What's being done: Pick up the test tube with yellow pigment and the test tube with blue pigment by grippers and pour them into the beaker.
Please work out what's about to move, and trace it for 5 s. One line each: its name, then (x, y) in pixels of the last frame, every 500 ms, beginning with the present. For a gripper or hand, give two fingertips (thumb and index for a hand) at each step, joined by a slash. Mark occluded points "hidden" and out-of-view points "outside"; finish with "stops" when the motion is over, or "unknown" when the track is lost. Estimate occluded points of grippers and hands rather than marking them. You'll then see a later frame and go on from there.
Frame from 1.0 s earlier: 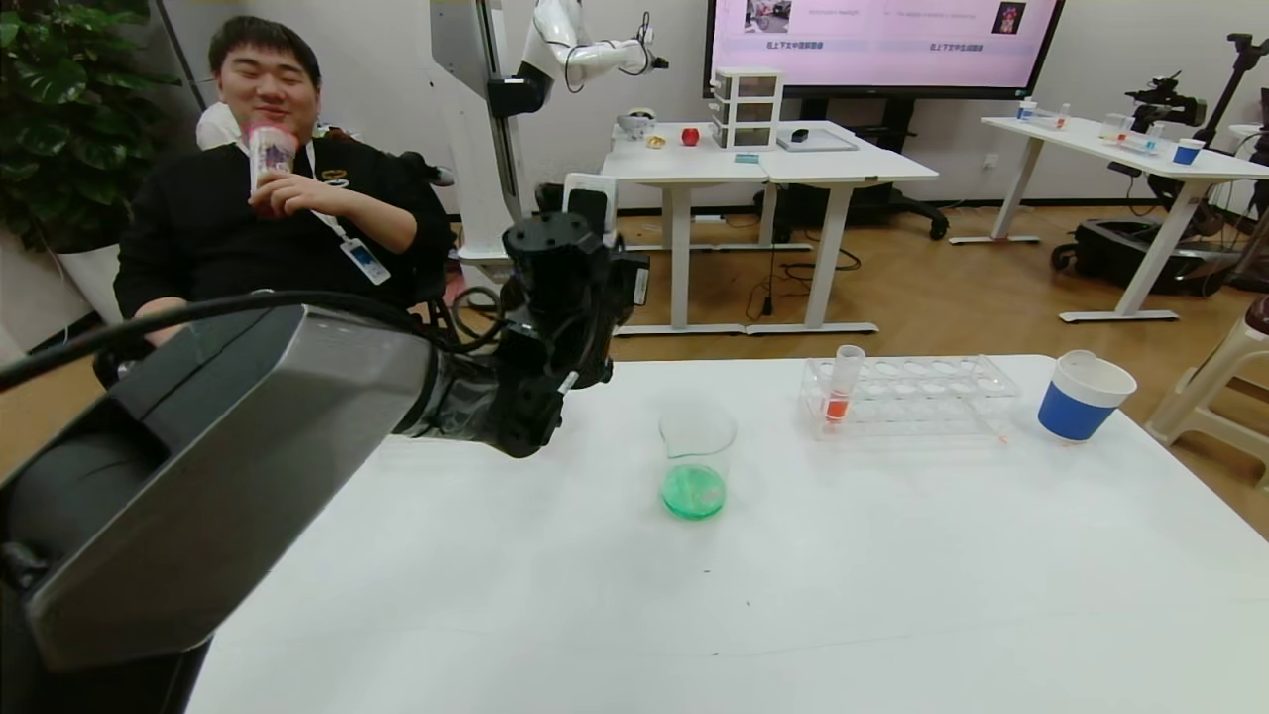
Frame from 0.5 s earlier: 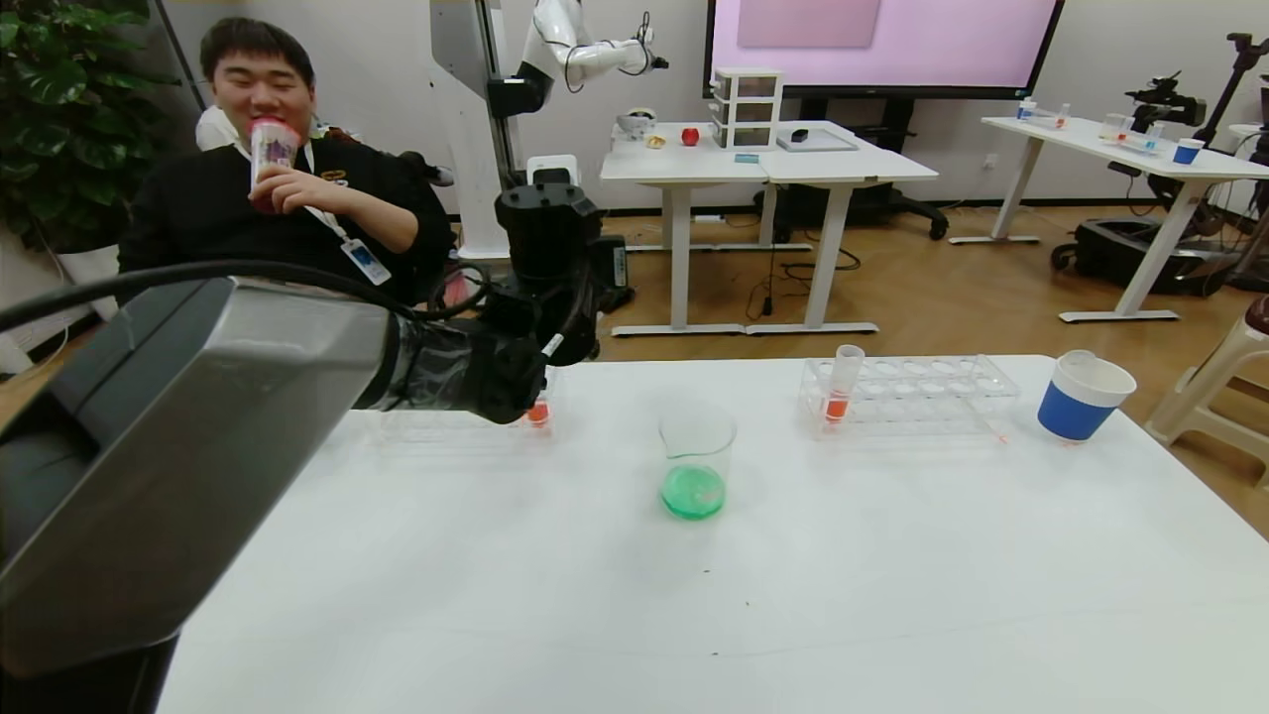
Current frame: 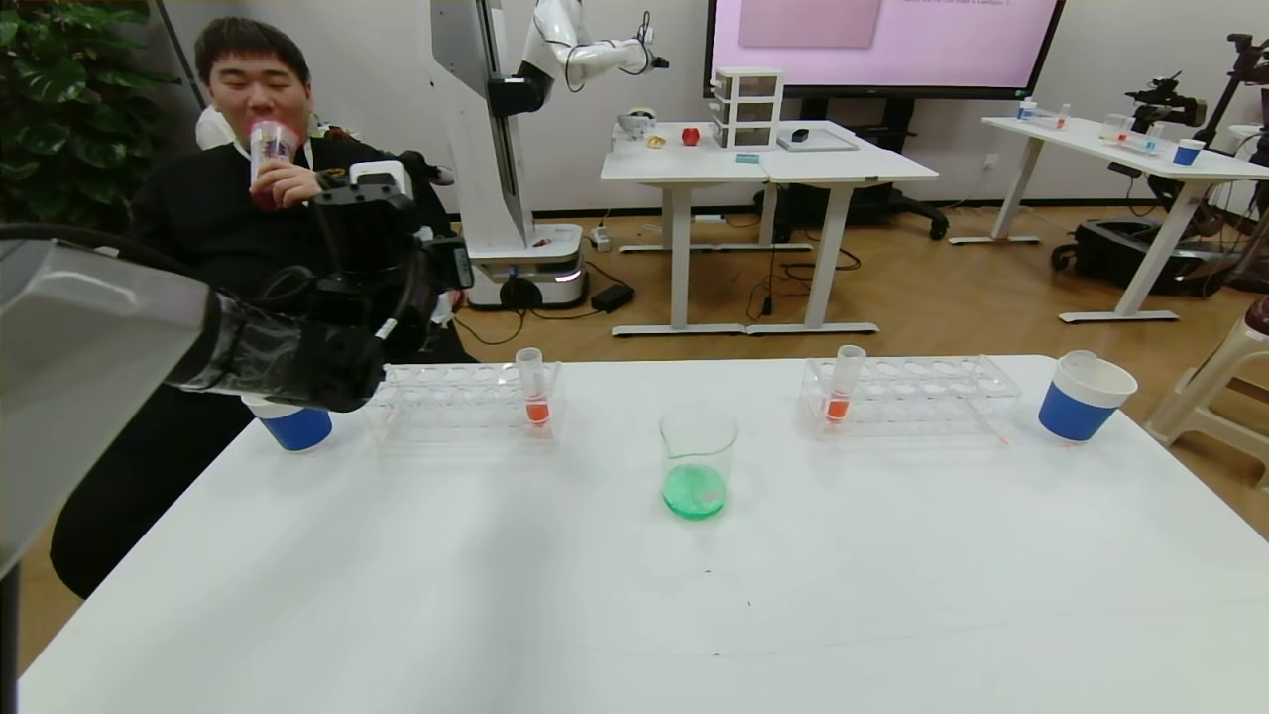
empty clear test tube: (438, 309) (301, 323) (270, 341) (276, 363) (283, 386) (283, 397) (282, 400) (282, 401) hidden hidden hidden
black robot gripper: (412, 307)/(440, 321) (281, 317)/(309, 330) (250, 335)/(278, 347) (256, 356)/(284, 359) (261, 377)/(291, 372) (260, 383)/(292, 373) (249, 386)/(302, 373) (239, 388)/(314, 367) (262, 361)/(343, 338) (310, 312)/(391, 296) (358, 263)/(439, 253)

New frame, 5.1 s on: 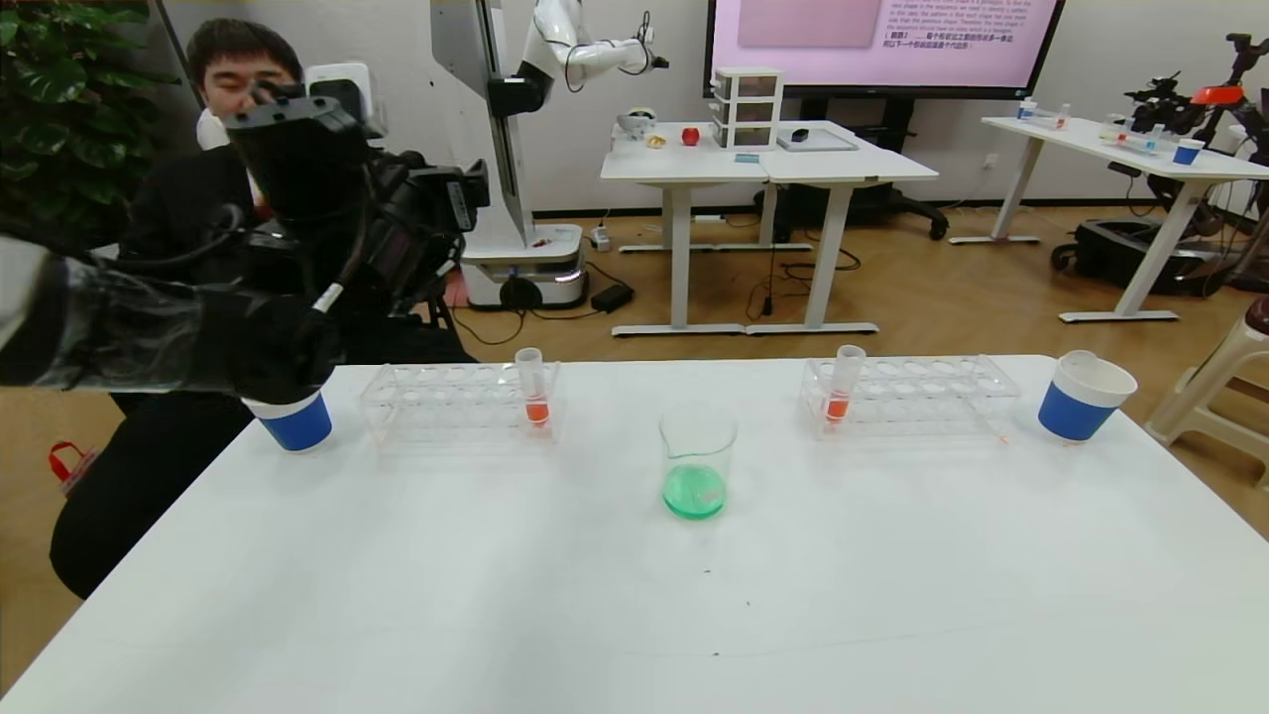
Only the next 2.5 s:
black robot gripper: (371, 250)/(452, 242) (198, 230)/(294, 222) outside outside outside outside
human hand on the left: outside (244, 365)/(244, 377) (246, 367)/(244, 379) (247, 367)/(245, 379) (248, 367)/(246, 379) (212, 184)/(215, 176)

